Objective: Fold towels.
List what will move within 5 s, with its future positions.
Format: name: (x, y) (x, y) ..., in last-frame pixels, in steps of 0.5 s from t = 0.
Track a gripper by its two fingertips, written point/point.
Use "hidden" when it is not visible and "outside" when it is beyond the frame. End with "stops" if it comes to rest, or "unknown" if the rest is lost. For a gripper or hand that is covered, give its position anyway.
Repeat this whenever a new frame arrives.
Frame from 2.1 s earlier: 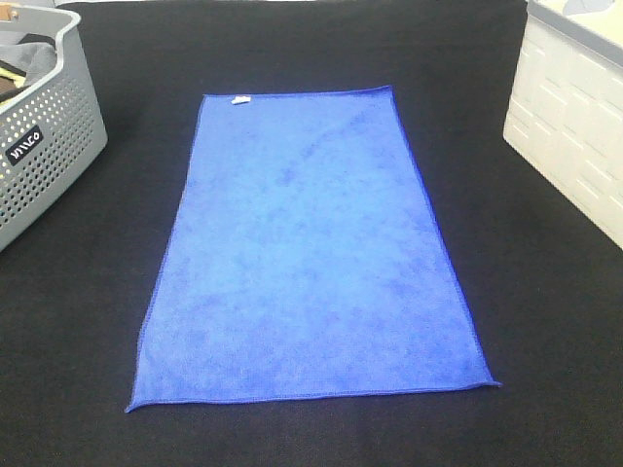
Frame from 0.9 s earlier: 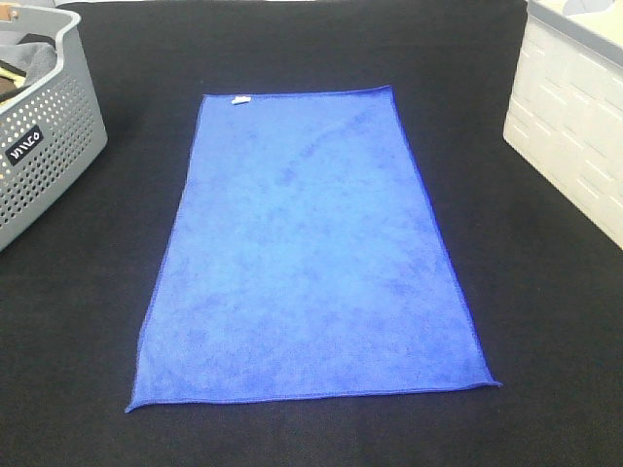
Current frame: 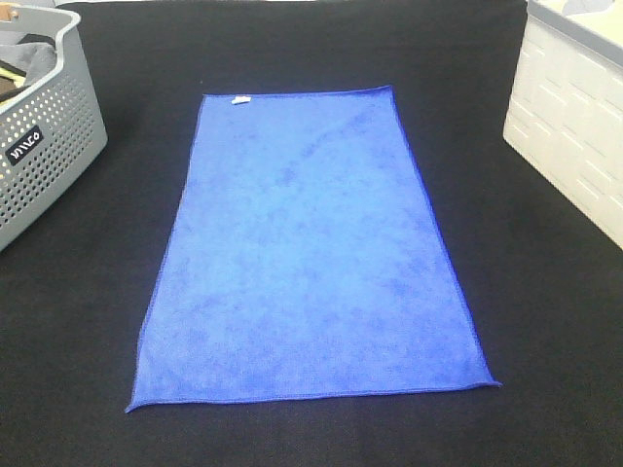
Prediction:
left gripper: outside outside outside outside outside outside (31, 286)/(34, 312) (102, 297)/(107, 323) (150, 319)/(151, 340) (207, 320)/(204, 337) (181, 334)/(179, 348)
right gripper: outside outside outside outside outside outside outside (515, 307)/(517, 326) (454, 316)/(458, 332) (414, 306)/(418, 320) (440, 322)/(444, 335)

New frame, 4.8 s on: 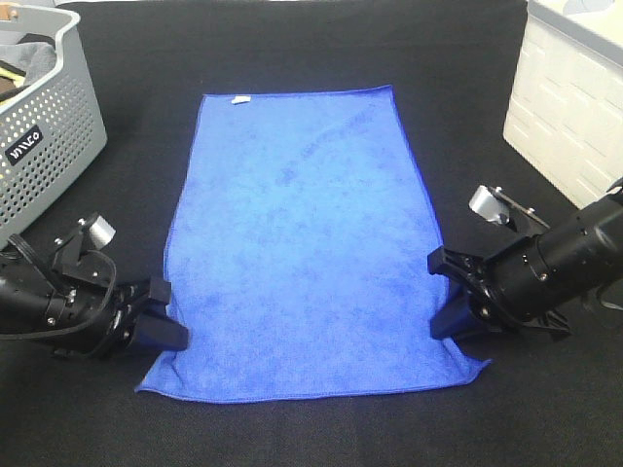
blue towel: (307, 259) (309, 264) (296, 319) (292, 311) (292, 236) (291, 206) (290, 203) stops
left gripper: (187, 333)/(185, 347) (170, 341)/(167, 356) (111, 435)/(107, 453) (110, 382)/(107, 399) (167, 228)/(164, 237) (187, 133)/(184, 139) (202, 137)/(180, 142) (216, 148)/(175, 152) (222, 163)/(166, 169) (205, 192)/(144, 204) (189, 216)/(134, 230)
right gripper: (431, 325)/(435, 338) (452, 322)/(457, 336) (479, 403)/(486, 420) (478, 360)/(484, 377) (425, 192)/(430, 200) (400, 123)/(405, 129) (390, 123)/(412, 132) (381, 127)/(421, 140) (376, 141)/(431, 157) (386, 181)/(442, 199) (397, 212)/(445, 229)

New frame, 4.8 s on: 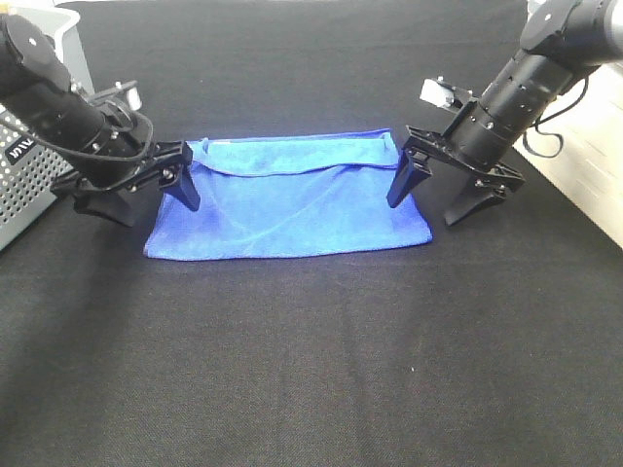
blue towel: (288, 199) (285, 205) (282, 210) (270, 251) (265, 230) (264, 216) (265, 215) (266, 215) (269, 215) (274, 212) (279, 210)
left gripper: (196, 209)/(131, 225) (179, 226)/(139, 237) (162, 243)/(146, 250) (127, 297)/(118, 304) (112, 232)/(104, 238) (131, 202)/(124, 208) (149, 205)/(126, 211) (166, 213)/(122, 220) (192, 211)/(140, 218) (230, 193)/(191, 199) (269, 175)/(242, 180)
right gripper: (392, 205)/(449, 224) (404, 223)/(439, 236) (417, 241)/(430, 248) (437, 280)/(442, 287) (424, 213)/(429, 219) (403, 181)/(408, 187) (393, 174)/(414, 184) (385, 171)/(427, 185) (381, 166)/(437, 184) (383, 159)/(440, 179) (385, 152)/(444, 174)

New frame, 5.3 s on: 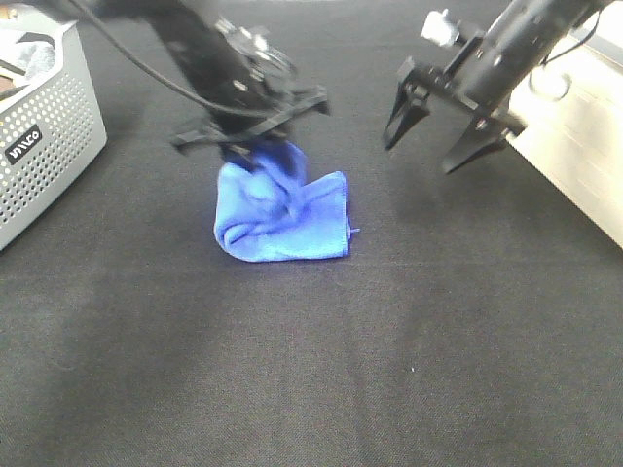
blue towel: (281, 208) (290, 213) (297, 217) (297, 218) (297, 220) stops
left gripper: (289, 165)/(270, 169) (258, 119)/(213, 125) (214, 80)/(150, 89) (212, 81)/(147, 91) (210, 85)/(144, 93) (197, 87)/(130, 90) (177, 79)/(105, 78) (116, 25)/(31, 21) outside outside outside
right gripper: (386, 148)/(446, 171) (349, 119)/(405, 151) (279, 88)/(335, 132) (224, 133)/(268, 179) (267, 160)/(311, 204) (318, 154)/(371, 185) (370, 143)/(432, 161) (414, 100)/(490, 115) outside outside outside

